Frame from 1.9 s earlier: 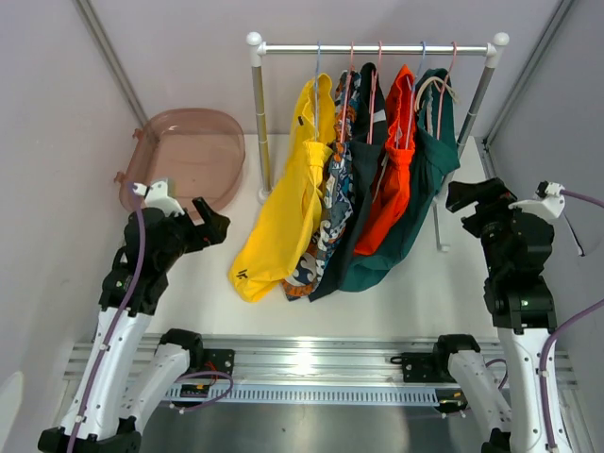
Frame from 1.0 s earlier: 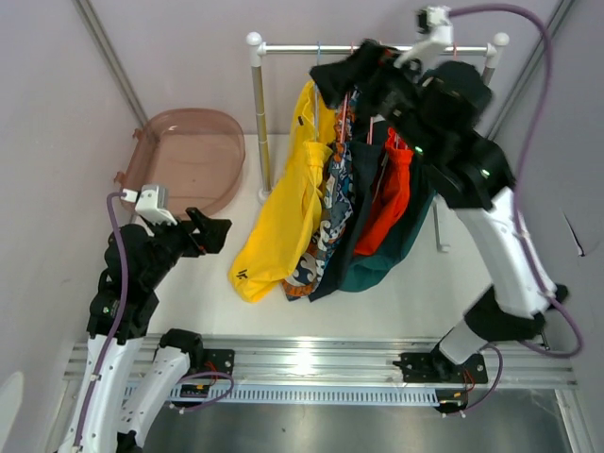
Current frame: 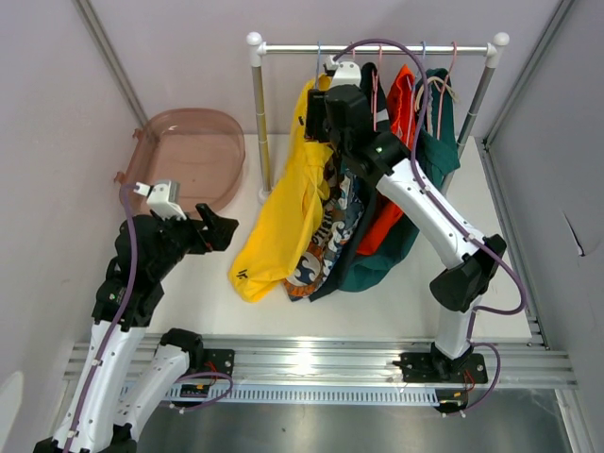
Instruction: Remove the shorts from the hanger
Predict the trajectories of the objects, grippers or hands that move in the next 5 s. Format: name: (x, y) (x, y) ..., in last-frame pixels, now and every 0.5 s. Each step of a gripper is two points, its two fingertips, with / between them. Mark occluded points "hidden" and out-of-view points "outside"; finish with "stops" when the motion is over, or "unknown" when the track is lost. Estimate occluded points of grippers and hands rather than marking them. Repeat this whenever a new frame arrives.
yellow shorts: (288, 203) (286, 196) (285, 181) (285, 178) (287, 179) (278, 188) (271, 205) (235, 202) (185, 169) (183, 146) (189, 160)
blue wire hanger: (317, 102) (299, 95) (293, 79) (298, 79) (305, 80) (321, 104) (321, 176) (348, 224) (361, 232) (374, 219) (340, 182)
robot's left gripper: (206, 222)/(236, 221) (212, 220)/(242, 219) (269, 201)/(294, 221) (296, 215)/(326, 236) (317, 224)/(317, 224) (286, 287)/(286, 287) (259, 218)/(259, 218) (192, 144)/(192, 144) (140, 79)/(140, 79) (137, 36)/(137, 36) (155, 99)/(185, 82)
robot's right gripper: (308, 120)/(328, 119) (306, 118)/(306, 118) (295, 103)/(295, 103) (300, 104)/(300, 104) (302, 111)/(302, 111) (337, 96)/(337, 96) (313, 158)/(313, 158) (343, 232)/(343, 232) (357, 234)/(357, 234) (382, 224)/(382, 224) (317, 203)/(317, 203)

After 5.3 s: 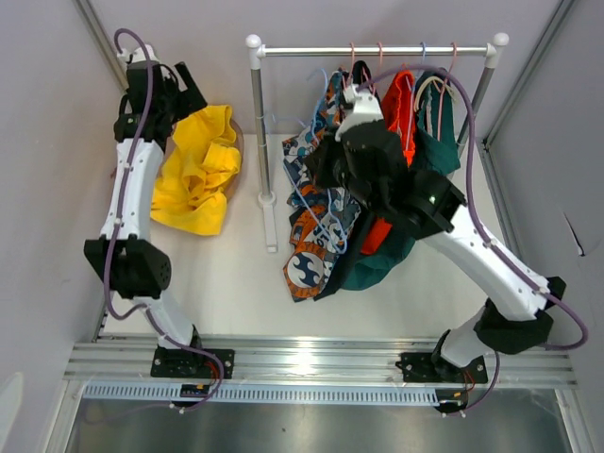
patterned shorts: (322, 193) (322, 193) (322, 193) (322, 193) (322, 193) (322, 193) (322, 193) (322, 192) (321, 185) (321, 171) (325, 176)
blue wire hanger: (312, 160) (306, 127) (306, 118) (309, 117) (305, 119) (309, 117) (303, 115) (306, 114) stops
pink wire hanger: (347, 102) (347, 102) (347, 102) (347, 102) (347, 102) (347, 102) (347, 102) (347, 101) (343, 90) (346, 76) (348, 82)
robot's left gripper: (171, 111)/(202, 97) (197, 132)/(230, 124) (208, 142)/(241, 134) (208, 147)/(241, 140) (222, 153)/(255, 148) (227, 158)/(260, 154) (225, 161)/(259, 157) (228, 164)/(257, 161) (264, 171)/(297, 180) (309, 201)/(338, 223) (326, 211)/(348, 225)
robot's right gripper: (306, 159)/(306, 159) (304, 124)/(304, 124) (303, 114)/(303, 114) (288, 125)/(324, 125) (350, 120)/(393, 126) (330, 130)/(366, 132) (319, 125)/(354, 126) (337, 123)/(341, 123) (337, 109)/(337, 109) (338, 101)/(338, 101) (338, 108)/(338, 108)

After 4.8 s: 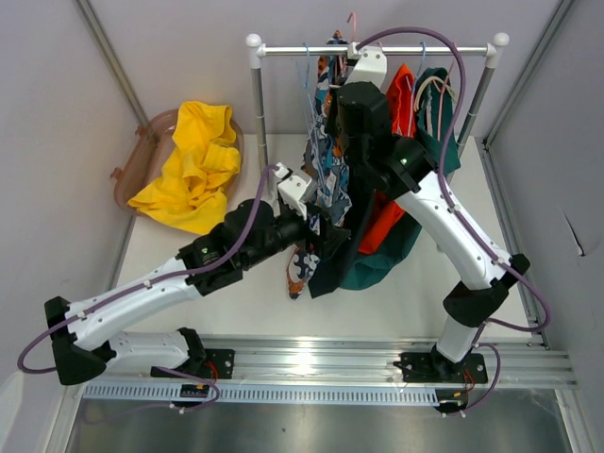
patterned shorts: (323, 171) (331, 187) (325, 205) (312, 219) (305, 249) (266, 248) (206, 197) (197, 168) (195, 176) stops
black shorts: (356, 191) (358, 189) (356, 189) (351, 188) (349, 186) (348, 193) (343, 203) stops
blue wire hanger: (311, 115) (306, 116) (303, 114) (299, 112) (307, 113) (304, 113) (315, 115) (307, 117) stops
pink wire hanger: (345, 77) (355, 91) (353, 127) (343, 152) (355, 124) (341, 110) (336, 121) (334, 115) (331, 111) (334, 113) (337, 115)
robot's left gripper: (321, 209)/(349, 230) (349, 235)/(349, 235) (327, 296)/(327, 296) (330, 187)/(330, 187) (303, 250)/(303, 250) (219, 211)/(219, 211) (154, 113)/(154, 113) (128, 46)/(129, 45) (116, 72)/(154, 56) (155, 78)/(196, 71) (58, 39)/(93, 22)
robot's right gripper: (336, 104)/(336, 104) (348, 111)/(348, 111) (352, 117)/(352, 117) (343, 179)/(343, 179) (353, 134)/(354, 134) (337, 114)/(337, 114) (328, 130)/(328, 130) (320, 158)/(354, 160) (328, 180)/(363, 182) (340, 173)/(376, 176) (357, 164)/(393, 169)

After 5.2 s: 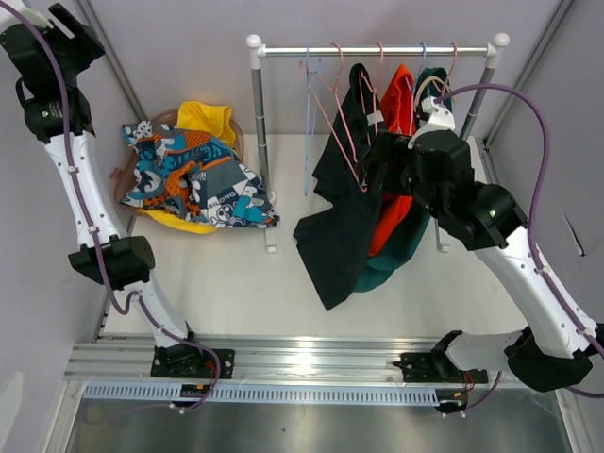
black shorts: (343, 204) (343, 203) (345, 200) (348, 196) (356, 179) (357, 176) (353, 185) (356, 193) (358, 217) (350, 245) (291, 222)
blue wire hanger: (311, 117) (309, 117) (308, 117) (307, 117) (308, 117) (309, 116) (307, 115) (308, 115) (307, 114) (302, 108) (300, 109)
pink wire hanger: (374, 102) (374, 102) (374, 102) (379, 99) (392, 82) (381, 81) (375, 92) (384, 109) (392, 139) (388, 140) (382, 126)
robot's left gripper: (60, 46)/(89, 29) (73, 31)/(104, 14) (202, 79)/(235, 77) (199, 136)/(232, 137) (248, 152)/(280, 162) (335, 197)/(361, 223) (374, 223)/(375, 225) (368, 281)/(368, 281) (377, 254)/(377, 254) (362, 238)/(362, 238) (251, 219)/(251, 219)
robot's right gripper: (358, 165)/(395, 170) (360, 165)/(397, 169) (366, 118)/(403, 123) (376, 117)/(378, 118) (384, 91)/(385, 91) (364, 110)/(364, 110) (364, 111)/(365, 111) (384, 111)/(385, 111) (383, 139)/(383, 139) (380, 134)/(380, 135) (368, 113)/(369, 113)

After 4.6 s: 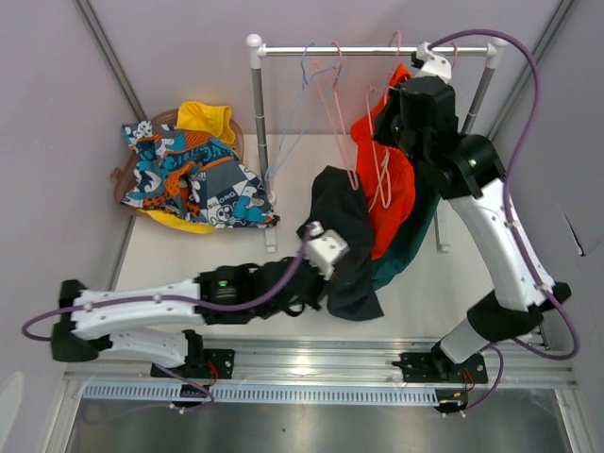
black shorts: (342, 241) (270, 215) (220, 189) (213, 183) (218, 201) stops
orange shorts: (386, 167) (384, 176) (382, 182) (382, 182) (382, 182) (382, 182) (382, 182) (382, 180) (381, 175) stops
blue wire hanger: (301, 107) (300, 110) (301, 119) (302, 128) (300, 126) (307, 130) (310, 128) (310, 129) (308, 125) stops
pink wire hanger: (337, 115) (338, 119) (337, 125) (335, 128) (338, 123) (338, 127) (338, 120) (332, 126) (324, 125) (325, 124) (331, 125)
robot's left gripper: (338, 275)/(338, 275) (223, 182)/(223, 182) (157, 57)/(157, 57) (143, 85)/(179, 74) (152, 87)/(194, 78) (174, 134)/(215, 130) (180, 150)/(220, 148) (194, 154)/(233, 156) (288, 183)/(317, 205) (357, 219)/(381, 247) (393, 226)/(393, 226)
robot's right gripper: (376, 120)/(377, 120) (368, 115)/(368, 115) (377, 135)/(377, 135) (368, 135)/(381, 138) (372, 134)/(411, 142) (395, 115)/(434, 126) (400, 121)/(424, 127) (404, 129)/(404, 129) (414, 112)/(414, 112) (399, 124)/(399, 124) (413, 129)/(413, 129)

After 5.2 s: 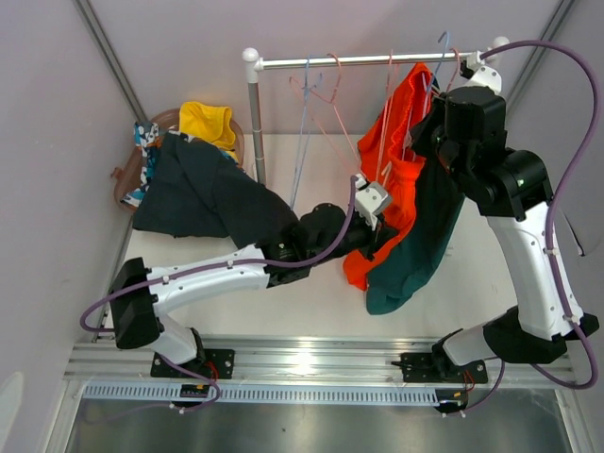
orange shorts: (389, 176) (376, 208) (374, 214) (361, 229) (251, 265) (194, 222) (196, 202) stops
blue wire hanger: (302, 128) (315, 129) (310, 132) (306, 128) (311, 131) (318, 127) (314, 131) (309, 130) stops
pink wire hanger: (386, 126) (370, 126) (380, 129) stops
blue wire hanger: (424, 98) (418, 128) (421, 135) (417, 132) (413, 131) (409, 109) (418, 124) (411, 126) (416, 129) stops
robot's left gripper: (397, 231)/(397, 231) (363, 299)/(363, 299) (373, 244)/(373, 244) (345, 271)/(345, 271) (237, 204)/(237, 204) (165, 110)/(165, 110) (117, 57)/(131, 53) (140, 91)/(177, 82) (165, 130)/(200, 122) (188, 156)/(225, 154) (207, 173)/(244, 174)
robot's right gripper: (416, 129)/(416, 129) (417, 125)/(417, 125) (421, 136)/(421, 136) (418, 131)/(418, 132) (411, 136)/(411, 136) (393, 147)/(428, 161) (393, 174)/(427, 187) (401, 172)/(436, 185) (437, 118)/(477, 134) (433, 118)/(469, 131) (439, 130)/(463, 140)

